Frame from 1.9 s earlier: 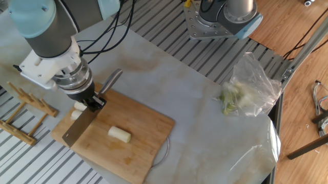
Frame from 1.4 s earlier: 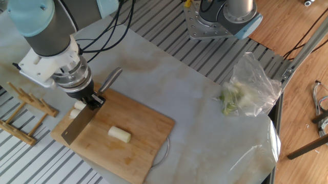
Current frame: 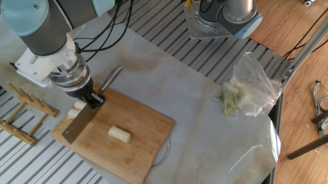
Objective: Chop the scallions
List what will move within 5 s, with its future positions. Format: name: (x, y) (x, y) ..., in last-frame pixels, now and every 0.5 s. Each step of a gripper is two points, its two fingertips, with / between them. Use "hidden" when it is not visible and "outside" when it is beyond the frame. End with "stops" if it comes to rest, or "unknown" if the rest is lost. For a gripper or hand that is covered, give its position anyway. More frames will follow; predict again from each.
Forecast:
steel cleaver: (91, 107) (99, 112) (113, 120) (130, 126) (136, 126) (134, 123) (132, 121) (127, 119) (123, 116) (118, 113) (112, 109)
scallion piece with green end: (119, 134) (119, 134) (119, 134) (119, 134) (119, 134) (119, 134) (118, 134) (115, 133) (112, 131) (107, 130) (102, 129)
gripper: (95, 106)/(94, 106) (101, 109)/(101, 109) (116, 119)/(115, 118) (131, 126)/(131, 126) (139, 126)/(138, 125) (137, 124)/(136, 124) (134, 121)/(133, 121) (130, 118)/(129, 118) (125, 117)/(125, 117) (120, 114)/(119, 114) (114, 110)/(114, 110)

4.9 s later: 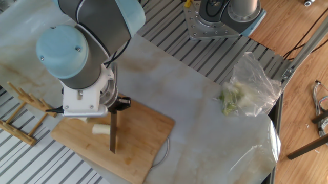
steel cleaver: (114, 110) (108, 108) (102, 113) (101, 113) (101, 109) (100, 106) (97, 104) (94, 103) (92, 105) (90, 107) (89, 106)
scallion piece with green end: (104, 129) (98, 129) (92, 132) (90, 131) (85, 127) (81, 125) (78, 124) (75, 122) (74, 122) stops
gripper: (116, 111)/(115, 111) (109, 107)/(109, 107) (105, 113)/(104, 113) (104, 113)/(103, 113) (105, 110)/(104, 110) (103, 107)/(102, 107) (100, 104)/(100, 104) (96, 102)/(96, 101) (95, 106)/(95, 106) (93, 107)/(93, 107) (92, 106)/(92, 106)

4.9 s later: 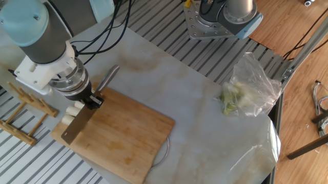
steel cleaver: (89, 106) (89, 104) (89, 102) (89, 101) (88, 102) (87, 102) (90, 102) (86, 99) (82, 96) stops
gripper: (92, 107)/(92, 106) (93, 104)/(92, 104) (92, 102)/(92, 102) (92, 101)/(92, 101) (92, 102)/(91, 102) (91, 102)/(91, 101) (94, 102)/(94, 102) (92, 99)/(91, 98) (85, 94)/(85, 94) (87, 94)/(86, 94) (84, 92)/(84, 92)

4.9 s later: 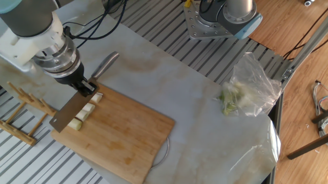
steel cleaver: (82, 95) (78, 94) (73, 93) (70, 92) (64, 92) (62, 93) (63, 95) (66, 95) (68, 94) stops
gripper: (87, 93)/(86, 93) (79, 92)/(79, 92) (77, 92)/(76, 92) (75, 92)/(75, 92) (69, 92)/(69, 91) (67, 93)/(66, 93) (68, 95)/(68, 95) (70, 95)/(69, 95) (72, 95)/(72, 95) stops

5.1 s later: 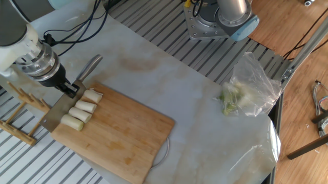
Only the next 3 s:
steel cleaver: (69, 95) (69, 95) (65, 94) (69, 92) (75, 95) (74, 99) (70, 98)
gripper: (74, 96)/(74, 96) (73, 96)/(73, 96) (69, 94)/(69, 94) (75, 92)/(75, 92) (81, 95)/(80, 95) (80, 99)/(79, 99) (75, 96)/(74, 96)

